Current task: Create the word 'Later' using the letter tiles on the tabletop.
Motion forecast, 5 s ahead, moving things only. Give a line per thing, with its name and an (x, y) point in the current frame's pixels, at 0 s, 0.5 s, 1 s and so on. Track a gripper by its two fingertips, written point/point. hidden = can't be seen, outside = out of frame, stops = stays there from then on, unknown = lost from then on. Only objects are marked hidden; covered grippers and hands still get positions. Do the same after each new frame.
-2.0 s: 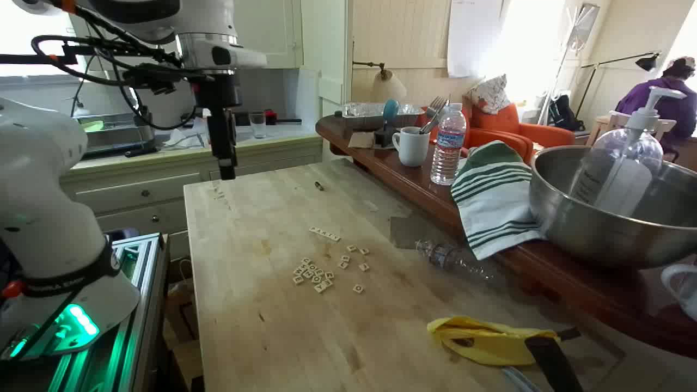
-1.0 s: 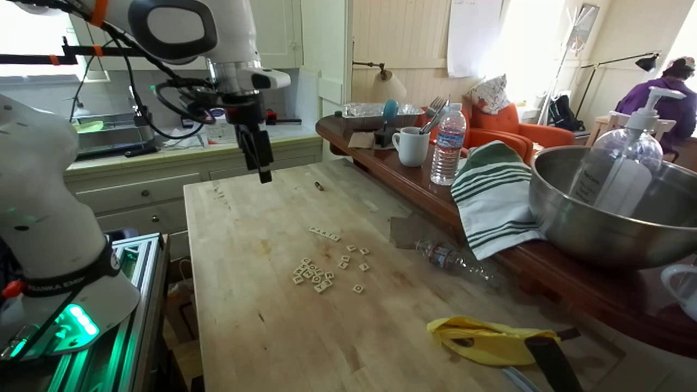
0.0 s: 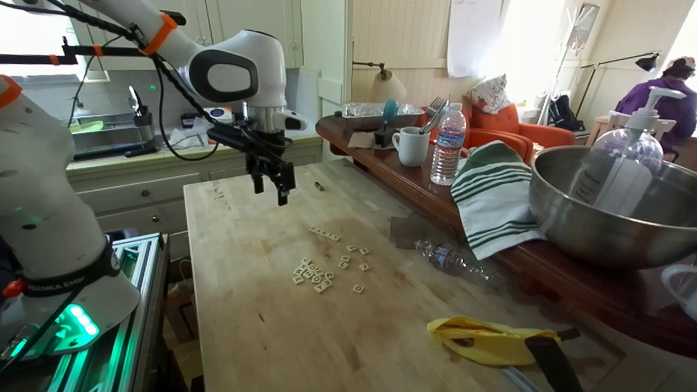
cream letter tile: (313, 230) (313, 230) (313, 230) (313, 230) (313, 230) (312, 230) (311, 231) (310, 232) (303, 251) (295, 272) (293, 277)
gripper: (283, 204)/(261, 193) (303, 214)/(289, 207) (307, 222)/(306, 221) (309, 223)/(309, 223) (314, 224)/(313, 224) (314, 224)/(314, 224) (314, 226)/(314, 226) (311, 229)/(311, 229) (307, 246)/(307, 246) (319, 258)/(318, 258) (340, 244)/(340, 244)

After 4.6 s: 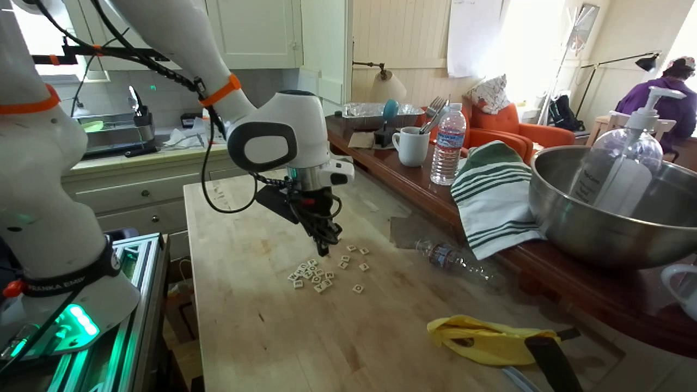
cream letter tile: (343, 265) (343, 265) (343, 265) (341, 264) (333, 258) (321, 254) (313, 247) (310, 243) (307, 239) stops
gripper: (324, 254)/(324, 254) (341, 244)/(341, 244) (344, 254)/(343, 254) (344, 263)/(344, 263) (337, 256)/(337, 256) (321, 252)/(321, 252) (315, 244)/(315, 244) (307, 238)/(307, 238) stops

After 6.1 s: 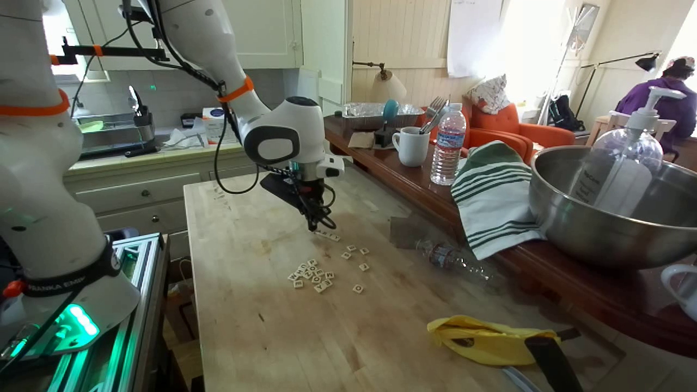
gripper: (313, 229)/(313, 229) (314, 229)/(313, 229) (314, 229)/(313, 229) (314, 228)/(313, 228) (315, 223)/(315, 223) (324, 223)/(323, 223) (333, 229)/(333, 229) (336, 234)/(336, 234) (338, 235)/(338, 235) (344, 241)/(343, 241) (345, 235)/(345, 235)

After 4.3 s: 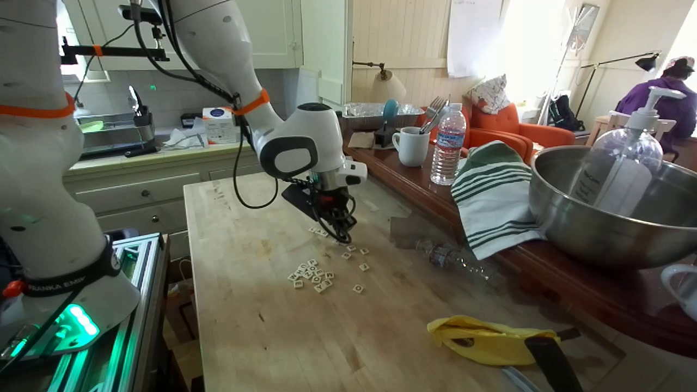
cream letter tile: (323, 233) (323, 233) (323, 233) (323, 233) (323, 235) (321, 251) stops
gripper: (343, 240)/(342, 239) (346, 240)/(346, 240) (336, 229)/(336, 229) (327, 234)/(327, 234) (325, 234)/(324, 234) (322, 250)/(322, 250) (330, 242)/(330, 241) (339, 239)/(339, 239) (340, 240)/(340, 240) (334, 235)/(334, 234) (331, 235)/(331, 235)

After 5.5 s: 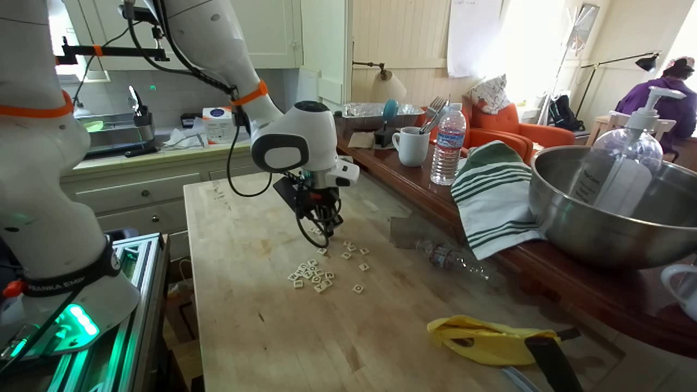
gripper: (330, 235)/(329, 235) (328, 233)/(328, 233) (327, 232)/(327, 232) (325, 232)/(325, 232) (326, 231)/(326, 231) (334, 225)/(333, 225) (342, 239)/(342, 238) (349, 244)/(349, 243) stops

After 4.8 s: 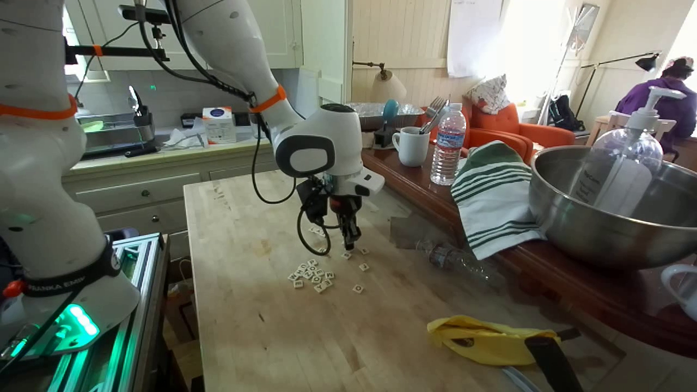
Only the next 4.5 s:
cream letter tile: (364, 250) (364, 250) (364, 250) (364, 250) (362, 248) (354, 242) (338, 237) (332, 237) stops
gripper: (350, 248)/(350, 248) (357, 246)/(357, 245) (366, 245)/(366, 245) (369, 250)/(368, 250) (368, 249)/(368, 249) (358, 240)/(358, 240) (338, 235)/(338, 234) (335, 237)/(335, 237) stops

